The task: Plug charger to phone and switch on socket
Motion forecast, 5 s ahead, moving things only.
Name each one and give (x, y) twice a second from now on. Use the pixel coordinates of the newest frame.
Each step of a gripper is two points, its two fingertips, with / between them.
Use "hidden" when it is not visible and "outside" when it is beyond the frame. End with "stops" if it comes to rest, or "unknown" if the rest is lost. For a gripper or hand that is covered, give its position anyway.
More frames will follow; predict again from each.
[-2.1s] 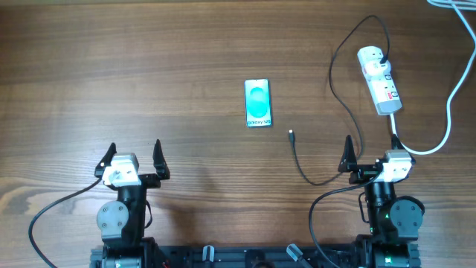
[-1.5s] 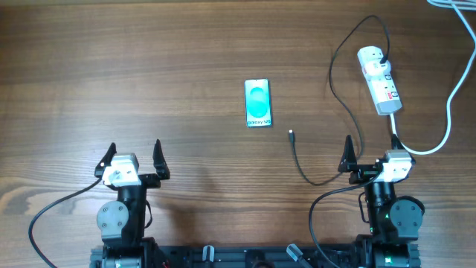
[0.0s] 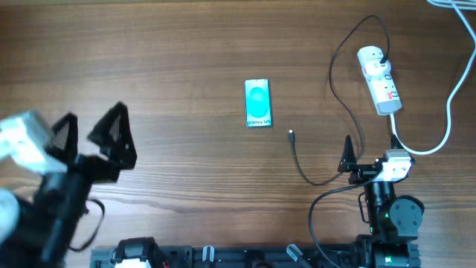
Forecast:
robot's left gripper: (75, 113)/(121, 103) (144, 73)/(189, 59) (216, 81)/(255, 72) (229, 79)/(266, 69) (232, 74)/(267, 64) (233, 83)/(268, 75) (246, 104)/(279, 102) (242, 108)/(275, 108) (242, 109)/(272, 109) (246, 108)/(268, 108) (247, 108)/(267, 108)

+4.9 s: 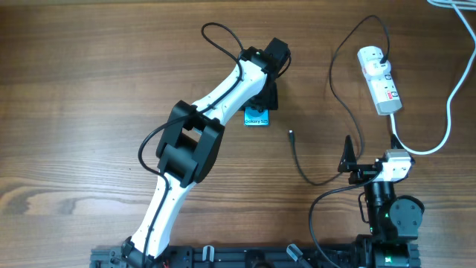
blue Galaxy S25 phone: (257, 102) (261, 90) (265, 79) (259, 71) (251, 64) (244, 58) (244, 56) (244, 56) hidden hidden hidden
robot's left gripper: (247, 108)/(268, 108) (241, 112)/(262, 111) (262, 94)/(276, 78) (249, 75)/(256, 53) (241, 71)/(247, 49) (243, 70)/(248, 47) (242, 69)/(247, 45) (246, 71)/(251, 48) (251, 73)/(259, 49) stops
robot's right gripper: (349, 137)/(391, 135) (349, 137)/(391, 135) (349, 137)/(391, 135) (349, 137)/(391, 135) (349, 137)/(391, 135) (347, 136)/(389, 135) (336, 128)/(352, 112) (255, 99)/(296, 93) (243, 63)/(286, 71) (249, 61)/(268, 63) (253, 64)/(261, 65)

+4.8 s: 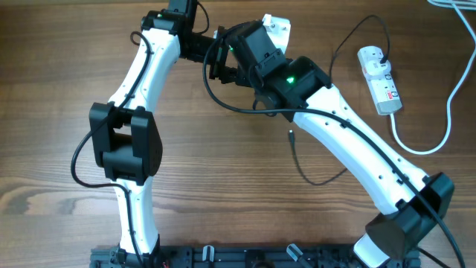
blue Galaxy S25 phone: hidden hidden hidden hidden hidden hidden (260, 60) (260, 58) (260, 55) (244, 42) (237, 39)
robot's left gripper: (255, 74)/(262, 49) (255, 73)/(262, 47) (255, 72)/(262, 47) (255, 72)/(262, 47) (251, 75)/(263, 39) (239, 75)/(256, 43) (251, 69)/(258, 45) (256, 60)/(259, 46) (257, 53)/(257, 52) (245, 44)/(246, 43) (236, 36)/(236, 36)
robot's right gripper: (254, 61)/(264, 62) (251, 64)/(261, 65) (252, 61)/(262, 62) (255, 62)/(259, 63) (260, 58)/(261, 58) (268, 52)/(269, 53) (262, 62)/(262, 63) (257, 58)/(256, 59) (245, 52)/(248, 67) (266, 103)/(308, 108) (285, 133)/(303, 132)

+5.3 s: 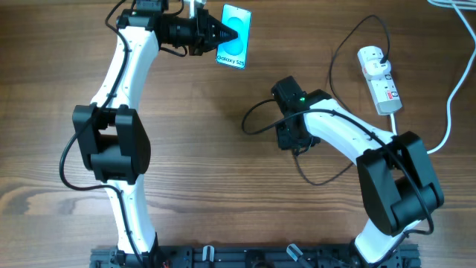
blue Galaxy S25 phone: (234, 36) (237, 32) (244, 25) (251, 19) (256, 23) (261, 27) (265, 30) stops
black charger cable plug: hidden hidden hidden (249, 83) (251, 79) (253, 75) (255, 72) stops
robot's left gripper: (236, 36)/(236, 36) (236, 36)/(236, 36) (241, 22)/(241, 22) (256, 17)/(256, 17) (268, 26)/(268, 26) stops
robot's right gripper: (287, 144)/(300, 142) (292, 144)/(292, 144) (261, 107)/(261, 107) (247, 93)/(248, 93) (253, 85)/(254, 85) (254, 81)/(254, 81) stops

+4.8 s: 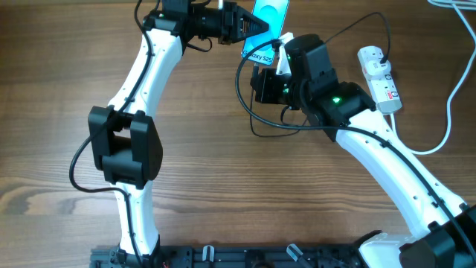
blue Galaxy S25 phone: (265, 31) (265, 31) (265, 31) (265, 31) (265, 31) (266, 33) (267, 35) (267, 35) (266, 35) (265, 35) (259, 43)
black charger cable plug: (255, 71) (255, 71) (254, 72) (254, 72) (254, 72) (255, 73) (256, 74) (254, 75) (253, 75) (253, 75) (250, 81)

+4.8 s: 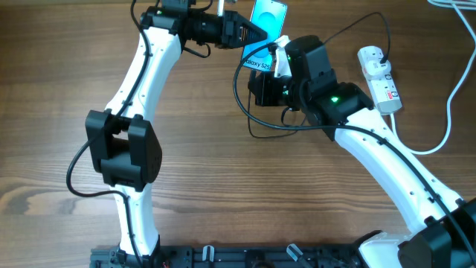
blue Galaxy S25 phone: (264, 35) (252, 52) (240, 69) (246, 83) (253, 92) (253, 93) (251, 94) (257, 94) stops
black charger cable plug: (253, 75) (246, 89) (240, 102) (246, 113) (253, 121) (254, 122) (252, 123) (259, 123) stops
robot's left gripper: (266, 38)/(266, 38) (264, 39)/(264, 39) (240, 60)/(240, 60) (251, 85)/(251, 85) (254, 94)/(255, 94) (252, 97)/(254, 96) (245, 98)/(252, 96) (233, 97)/(245, 93) (177, 50)/(213, 39) stops
robot's right gripper: (252, 82)/(253, 82) (251, 73)/(264, 74) (273, 75)/(298, 82) (288, 84)/(316, 94) (288, 86)/(317, 96) (288, 86)/(317, 97) (288, 89)/(318, 100) (292, 95)/(325, 105) (433, 58)/(469, 85) (399, 77)/(429, 97) (396, 74)/(424, 93)

